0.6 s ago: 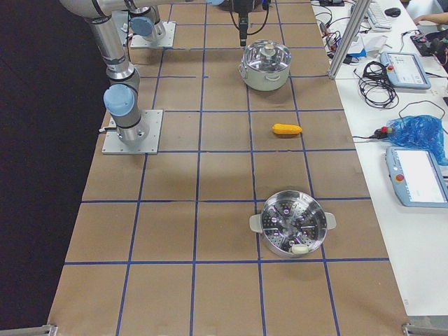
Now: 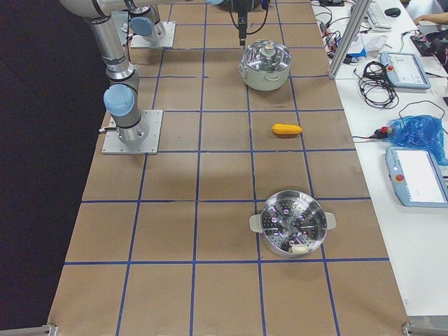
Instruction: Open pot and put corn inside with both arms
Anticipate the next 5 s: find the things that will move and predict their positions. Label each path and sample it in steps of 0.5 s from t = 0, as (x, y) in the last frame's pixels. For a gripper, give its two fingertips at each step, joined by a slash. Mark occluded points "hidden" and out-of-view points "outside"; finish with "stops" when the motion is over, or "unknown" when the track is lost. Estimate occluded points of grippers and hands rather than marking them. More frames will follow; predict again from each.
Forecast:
glass pot lid: (267, 55) hidden hidden hidden hidden (269, 46) (276, 25) (272, 29) (268, 33) stops
yellow corn cob: (286, 129) (286, 129) (286, 129) (286, 129) (286, 129) (287, 122) (288, 106) (280, 86) (272, 66) stops
left gripper: outside outside outside (267, 30)/(266, 26) (269, 42)/(268, 39) (272, 41)/(271, 38) (277, 21)/(277, 18) (273, 25)/(273, 22) (270, 28)/(269, 26) outside outside
right gripper: (242, 45)/(242, 41) (260, 69)/(260, 64) (279, 93)/(278, 87) (288, 113)/(288, 106) (287, 127)/(286, 120) (286, 128)/(286, 121) (286, 112)/(286, 106) (279, 91)/(279, 85) (272, 70)/(271, 65) (268, 61)/(268, 56) (266, 56)/(266, 50)

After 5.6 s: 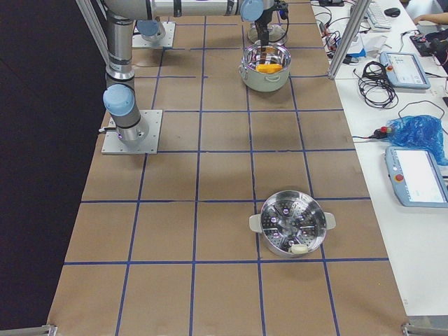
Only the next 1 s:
right gripper: (264, 50)/(264, 44) (251, 48)/(251, 43) (237, 46)/(237, 42)

